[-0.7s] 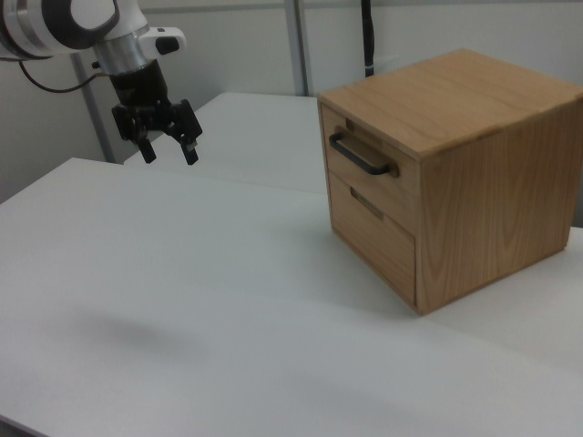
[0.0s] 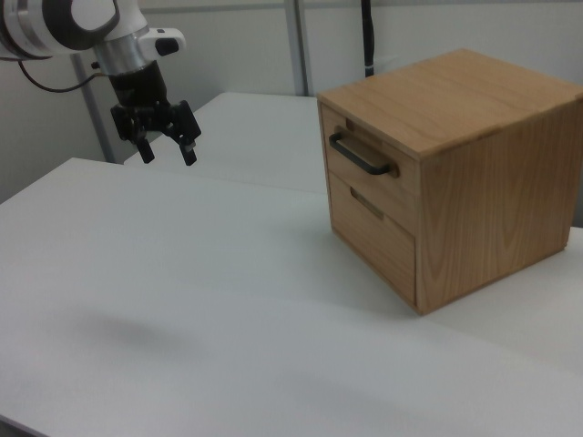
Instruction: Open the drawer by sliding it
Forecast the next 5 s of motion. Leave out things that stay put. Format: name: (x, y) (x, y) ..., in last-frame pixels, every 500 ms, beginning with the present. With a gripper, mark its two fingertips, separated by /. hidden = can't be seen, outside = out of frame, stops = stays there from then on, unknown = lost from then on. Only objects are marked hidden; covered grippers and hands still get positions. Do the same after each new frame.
wooden drawer with black handle: (417, 150) (417, 150) (417, 150) (417, 150) (417, 150) (417, 150) (417, 150) (417, 150) (417, 150) (417, 150) (399, 157)
gripper: (191, 163)/(152, 162) (191, 163)/(152, 162) (192, 165)/(154, 163) (215, 165)/(194, 149) (260, 144)/(259, 123) (298, 146)/(304, 121) (333, 160)/(343, 135) (345, 167)/(354, 143) (352, 177)/(360, 155) (356, 168)/(360, 157) (341, 174)/(345, 163)

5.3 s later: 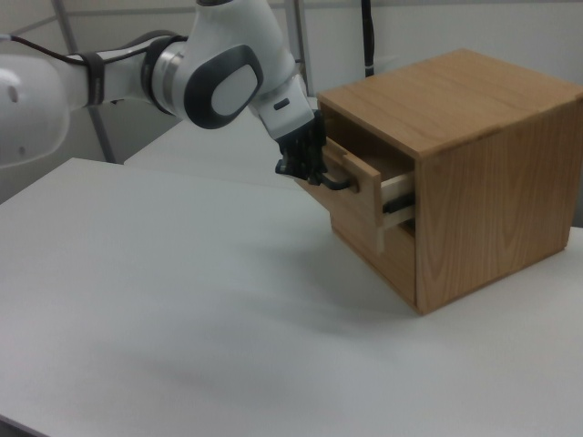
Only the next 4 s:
wooden drawer with black handle: (382, 163) (357, 172) (336, 181) (321, 187) (316, 188) stops
gripper: (318, 182)/(323, 172) (289, 193)/(295, 183) (257, 205)/(263, 195) (233, 213)/(240, 202) (219, 194)/(238, 159) (193, 165)/(198, 132) (168, 169)/(149, 149) (188, 169)/(154, 160) (202, 165)/(162, 162)

